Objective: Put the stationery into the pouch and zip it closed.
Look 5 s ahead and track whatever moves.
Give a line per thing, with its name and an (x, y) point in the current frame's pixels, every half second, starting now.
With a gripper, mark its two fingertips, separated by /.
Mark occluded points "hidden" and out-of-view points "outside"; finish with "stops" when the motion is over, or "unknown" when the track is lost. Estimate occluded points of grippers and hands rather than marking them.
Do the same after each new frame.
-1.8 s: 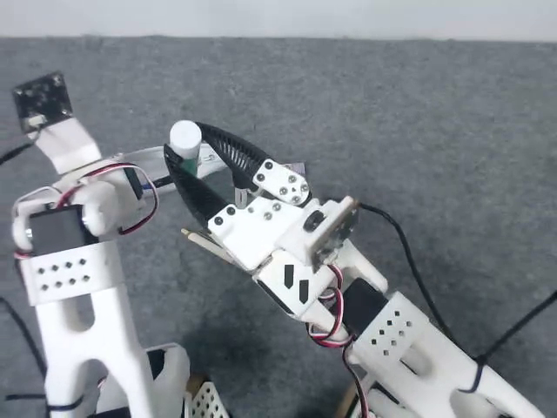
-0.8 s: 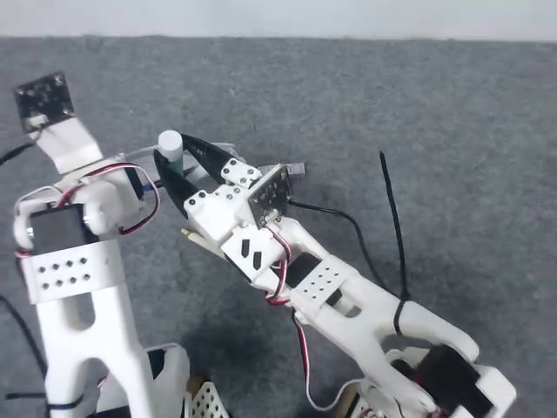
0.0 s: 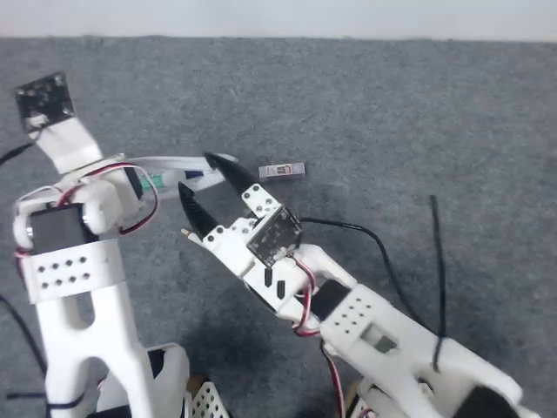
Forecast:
translucent mesh zipper pouch: (171, 177) (148, 175) (117, 174) (75, 180) (75, 180) (75, 180) (82, 178) (128, 169) (158, 168) (164, 168) (164, 168)
green glue stick with white cap: (158, 181) (143, 181) (124, 183) hidden hidden hidden hidden (124, 183) (144, 179) (150, 179) (150, 179)
pastel blue and pink pen: hidden (272, 264) (272, 264) (272, 264) hidden hidden (278, 266) (277, 226) (282, 212) (260, 212) (239, 197)
left gripper: (123, 180)/(128, 176) (100, 181)/(105, 177) (70, 186)/(76, 181) (31, 197)/(37, 192) (31, 197)/(37, 192) (31, 197)/(37, 192) (39, 193)/(44, 188) (83, 182)/(89, 177) (112, 177)/(117, 173) (117, 177)/(122, 172) (117, 177)/(122, 172)
right gripper: (180, 183)/(205, 154) (241, 153)/(270, 138) (254, 170)/(284, 161) (248, 230)/(272, 216) (245, 257)/(263, 239) (251, 252)/(260, 242) (257, 239)/(265, 232) (264, 189)/(276, 184) (269, 167)/(285, 165) (248, 177)/(268, 170) (235, 175)/(265, 164)

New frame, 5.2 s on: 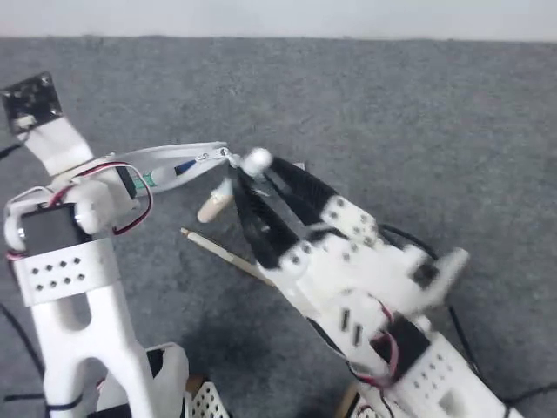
translucent mesh zipper pouch: (164, 168) (164, 168) (164, 168) (163, 170) (148, 174) (106, 179) (70, 183) stops
green glue stick with white cap: (150, 179) (150, 179) (148, 179) (147, 178) (133, 181) hidden hidden hidden hidden hidden hidden
pastel blue and pink pen: (233, 185) (189, 138) (191, 136) (174, 160) (148, 180) hidden hidden hidden hidden hidden hidden
left gripper: (117, 177)/(122, 172) (117, 177)/(122, 172) (117, 177)/(122, 172) (117, 177)/(122, 172) (100, 180)/(106, 176) (60, 191)/(65, 186) (26, 200)/(31, 195) stops
right gripper: (234, 169)/(270, 158) (184, 115)/(210, 106) (189, 109)/(213, 103) (202, 116)/(232, 101) (232, 128)/(265, 112) (238, 172)/(269, 158) (230, 235)/(258, 217) (239, 269)/(262, 249) (248, 265)/(270, 247) (243, 264)/(264, 245) (230, 267)/(246, 249)

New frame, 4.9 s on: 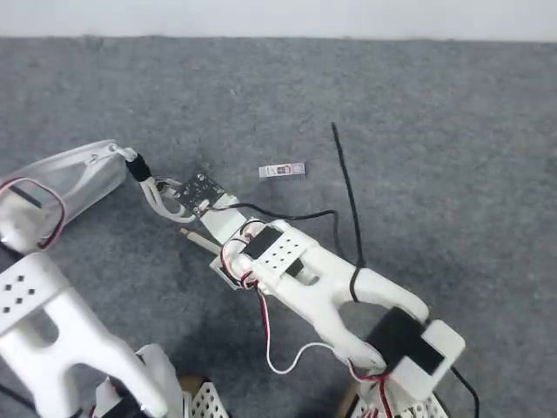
translucent mesh zipper pouch: (67, 184) (67, 184) (67, 184) (67, 184) (67, 184) (67, 184) (76, 183) (122, 178) (168, 173) (182, 171) (175, 171)
beige and white pen: (231, 257) (231, 255) (272, 253) (300, 257) (298, 259) (295, 258) (293, 251) (292, 222) (290, 192) (278, 172) (259, 159)
left gripper: (24, 201)/(29, 196) (24, 201)/(29, 196) (24, 201)/(29, 196) (24, 201)/(29, 196) (24, 201)/(29, 196) (24, 201)/(29, 196) (32, 199)/(37, 193) (74, 186)/(79, 181) (116, 172)/(121, 168) (129, 168)/(135, 164) (123, 170)/(128, 166)
right gripper: (230, 268)/(248, 248) (231, 262)/(240, 253) (260, 250)/(269, 243) (285, 248)/(295, 241) (271, 242)/(284, 230) (269, 240)/(280, 230) (269, 231)/(279, 224) (275, 196)/(288, 191) (281, 160)/(296, 159) (272, 142)/(292, 140) (254, 136)/(280, 131)

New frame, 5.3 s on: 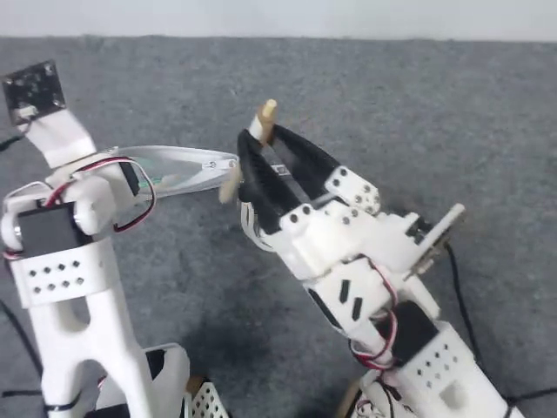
translucent mesh zipper pouch: (171, 172) (171, 172) (171, 172) (169, 172) (166, 174) (163, 174) (160, 175) stops
beige and white pen: (248, 152) (228, 136) (208, 121) (194, 140) (184, 163) (182, 169) (179, 174) (177, 176) (175, 176) (181, 178) hidden
right gripper: (243, 132)/(273, 125) (220, 113)/(248, 106) (198, 94)/(222, 87) (181, 123)/(203, 116) (168, 158)/(189, 149) (171, 166)/(188, 156) (173, 175)/(187, 163) (169, 175)/(181, 164) (162, 169)/(172, 161) (174, 168)/(184, 161) (195, 157)/(207, 145)

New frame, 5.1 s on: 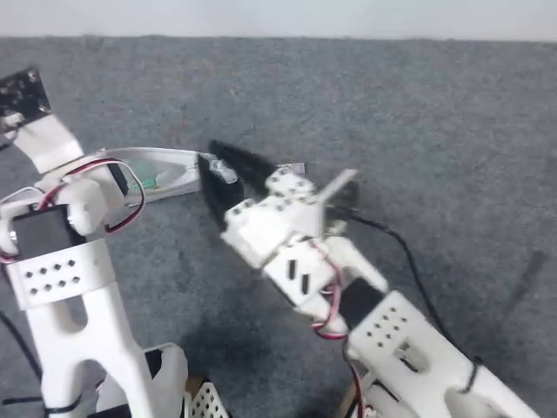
translucent mesh zipper pouch: (157, 175) (141, 172) (129, 170) (129, 170) (129, 170) (129, 170) (128, 170) (128, 170) (123, 170) stops
small lilac rectangular eraser: (282, 171) (282, 171) (282, 171) (282, 171) hidden hidden hidden hidden (289, 189) (297, 214) (300, 226)
left gripper: (109, 174)/(114, 170) (92, 176)/(98, 172) (79, 178)/(84, 173) (79, 178)/(84, 173) (79, 178)/(84, 173) (79, 178)/(84, 173) (79, 178)/(84, 173) (78, 178)/(83, 174) (74, 180)/(79, 175) stops
right gripper: (199, 155)/(211, 142) (236, 136)/(244, 125) (265, 127)/(271, 117) (266, 154)/(275, 141) (268, 163)/(277, 147) (270, 172)/(280, 153) (273, 178)/(282, 158) (276, 180)/(281, 163) (284, 190)/(286, 177) (288, 204)/(294, 196) (289, 217)/(299, 210)

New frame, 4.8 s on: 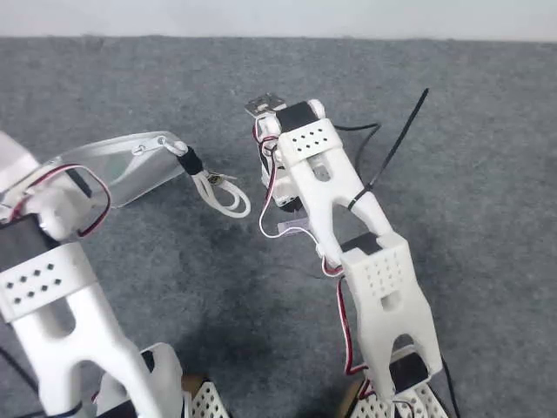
translucent mesh zipper pouch: (120, 170) (120, 170) (120, 170) (129, 171) (140, 173) (152, 175) (159, 180) (162, 182) stops
small lilac rectangular eraser: (300, 226) hidden hidden hidden hidden hidden (275, 169) (244, 172) (186, 190) (153, 187) (151, 186)
left gripper: (71, 180)/(77, 176) (71, 180)/(77, 176) (71, 180)/(77, 176) (80, 180)/(85, 176) (90, 180)/(95, 175) (101, 179)/(106, 175) (107, 181)/(113, 176) stops
right gripper: (289, 210)/(298, 205) (288, 227)/(299, 217) (287, 243)/(299, 229) (284, 239)/(297, 225) (280, 229)/(294, 217) (276, 220)/(291, 209) (269, 193)/(288, 183) (235, 187)/(258, 176) (177, 206)/(201, 187) (147, 200)/(164, 181) (147, 199)/(164, 182)

